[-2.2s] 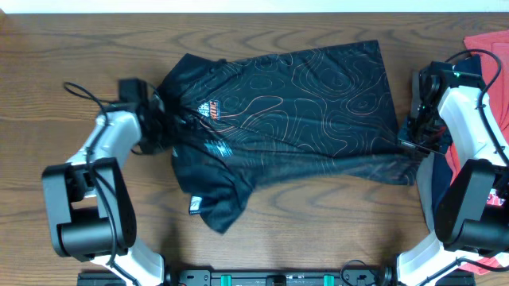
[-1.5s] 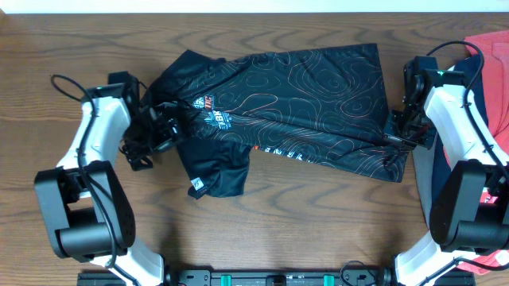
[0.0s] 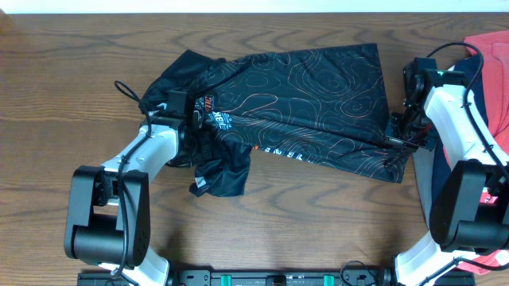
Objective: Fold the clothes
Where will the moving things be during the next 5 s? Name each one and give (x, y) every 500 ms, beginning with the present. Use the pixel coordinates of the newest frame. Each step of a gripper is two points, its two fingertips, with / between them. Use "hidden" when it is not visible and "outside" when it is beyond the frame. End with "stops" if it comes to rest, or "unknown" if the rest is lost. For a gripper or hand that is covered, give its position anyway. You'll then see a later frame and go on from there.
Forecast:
black patterned jersey: (278, 114) (276, 118) (276, 115) (276, 115) (274, 114) (277, 114) (277, 114) (277, 114) (277, 114) (273, 125) (270, 133)
robot's left gripper: (208, 155)/(208, 155) (186, 160)/(187, 159) (155, 159)/(156, 159) (153, 162)/(154, 162) (152, 140)/(152, 140) (160, 112)/(161, 111) (155, 117)/(172, 109) (158, 156)/(177, 147) (167, 160)/(171, 158) (165, 192)/(166, 191) (142, 195)/(165, 182)
robot's right gripper: (401, 150)/(401, 150) (403, 156)/(403, 156) (426, 152)/(426, 152) (427, 165)/(427, 165) (426, 131)/(426, 131) (409, 124)/(409, 124) (392, 107)/(402, 110) (391, 137)/(398, 139) (387, 161)/(393, 163) (405, 189)/(405, 189) (408, 181)/(411, 182)

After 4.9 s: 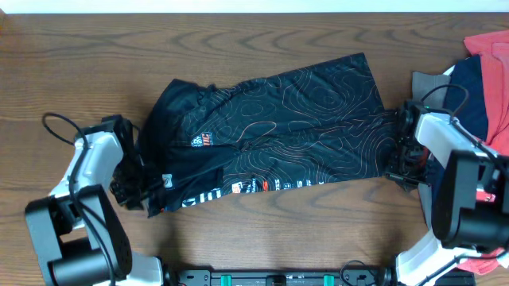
black patterned jersey: (270, 133) (270, 133) (270, 133) (270, 133) (270, 133) (270, 133) (270, 133) (270, 133) (274, 133) (281, 135) (284, 148)
robot's left gripper: (148, 203)/(166, 193) (120, 103)/(150, 90) (155, 85)/(181, 79) (181, 85)/(182, 85) (176, 72)/(177, 72) (180, 92)/(180, 92) (181, 99)/(181, 99) (181, 101)/(182, 101) (180, 93)/(180, 93) (181, 89)/(181, 89) (182, 118)/(183, 117)
robot's right gripper: (409, 189)/(409, 189) (396, 135)/(416, 141) (388, 135)/(409, 141) (388, 135)/(409, 141) (387, 138)/(406, 142) (365, 65)/(385, 68) (353, 55)/(371, 59) (347, 56)/(361, 60) (360, 64)/(360, 64) (404, 65)/(404, 65) (429, 102)/(429, 102)

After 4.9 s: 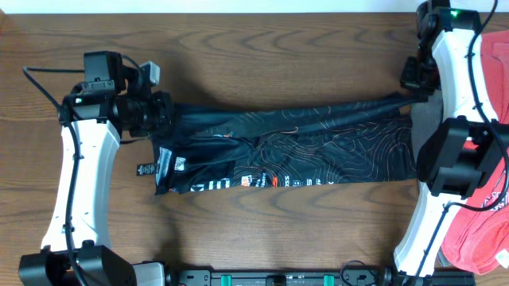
black patterned jersey: (283, 146) (289, 155) (289, 155) (289, 156) (289, 156) (289, 156) (289, 156) (283, 154) (267, 150) (261, 148) (261, 148)
robot's left gripper: (181, 110)/(182, 110) (186, 142)/(187, 142) (181, 154)/(181, 154) (174, 159)/(184, 155) (171, 144)/(184, 139) (184, 150)/(199, 145) (179, 146)/(195, 142) (168, 129)/(182, 126) (131, 103)/(151, 93) (181, 113)/(202, 107) (191, 119)/(202, 116)
robot's right gripper: (425, 96)/(425, 96) (433, 118)/(433, 118) (429, 132)/(429, 132) (412, 150)/(434, 152) (400, 142)/(420, 144) (395, 140)/(416, 143) (395, 140)/(416, 143) (388, 136)/(408, 140) (365, 126)/(387, 130) (382, 120)/(405, 126) (382, 122)/(405, 127)

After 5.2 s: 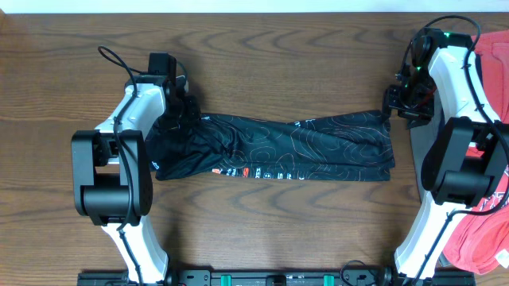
black patterned jersey: (261, 148) (261, 148) (261, 148) (261, 148) (261, 148) (261, 148) (261, 148) (261, 148) (274, 143) (280, 140) (258, 142)
robot's left gripper: (195, 119)/(197, 118) (204, 108)/(205, 108) (244, 119)/(244, 119) (252, 129)/(252, 129) (262, 138)/(263, 139) (244, 131)/(259, 135) (185, 120)/(203, 116) (159, 120)/(177, 113) (159, 121)/(177, 115) (159, 124)/(178, 117) (160, 127)/(178, 120)
robot's right gripper: (382, 122)/(405, 127) (383, 122)/(406, 127) (384, 123)/(407, 129) (387, 126)/(411, 131) (387, 126)/(412, 131) (387, 127)/(415, 132) (368, 145)/(399, 150) (356, 149)/(374, 155) (366, 150)/(366, 150) (392, 121)/(392, 121) (318, 122)/(318, 122)

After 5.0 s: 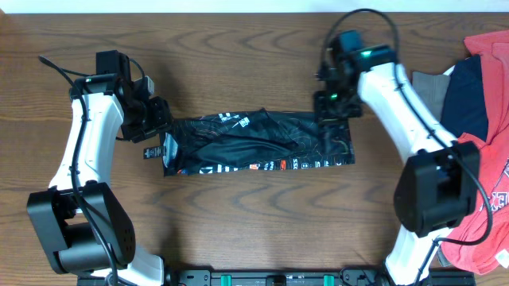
robot's left gripper: (160, 127)/(178, 120) (160, 128)/(178, 121) (160, 128)/(178, 121) (160, 128)/(178, 121) (160, 128)/(178, 121) (160, 128)/(178, 121) (160, 129)/(178, 122) (159, 133)/(179, 125) (155, 141)/(181, 131) (159, 147)/(186, 139) (162, 149)/(188, 141)
robot's right gripper: (318, 122)/(318, 122) (276, 132)/(289, 129) (293, 130)/(312, 126) (292, 140)/(303, 139) (273, 117)/(280, 115) (265, 132)/(280, 128) (267, 151)/(271, 149) (273, 160)/(273, 160) (270, 153)/(284, 148) (289, 141)/(304, 138) (290, 142)/(305, 139)

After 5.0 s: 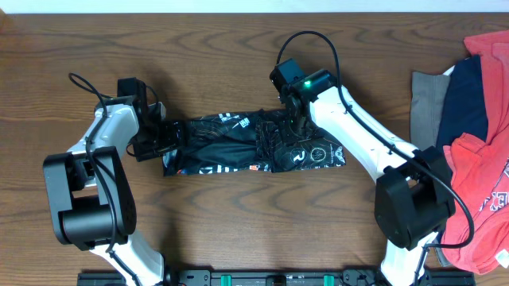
black patterned jersey: (254, 142) (256, 142) (257, 142) (207, 141) (220, 142) (242, 145) (259, 145) (260, 144) (261, 143) (264, 145) (266, 151)
robot's left gripper: (162, 149)/(188, 141) (179, 148)/(188, 146) (184, 147)/(185, 147) (133, 128)/(134, 127) (200, 113)/(201, 113) (256, 130)/(257, 130) (277, 120)/(285, 121) (270, 105)/(287, 107) (211, 88)/(228, 86) (218, 117)/(229, 115) (218, 155)/(220, 155)
robot's right gripper: (290, 142)/(305, 139) (298, 143)/(313, 140) (341, 122)/(358, 122) (399, 125)/(417, 129) (406, 126)/(424, 130) (405, 126)/(422, 130) (401, 126)/(417, 130) (371, 119)/(386, 121) (288, 129)/(301, 127) (291, 162)/(291, 162) (322, 135)/(323, 135)

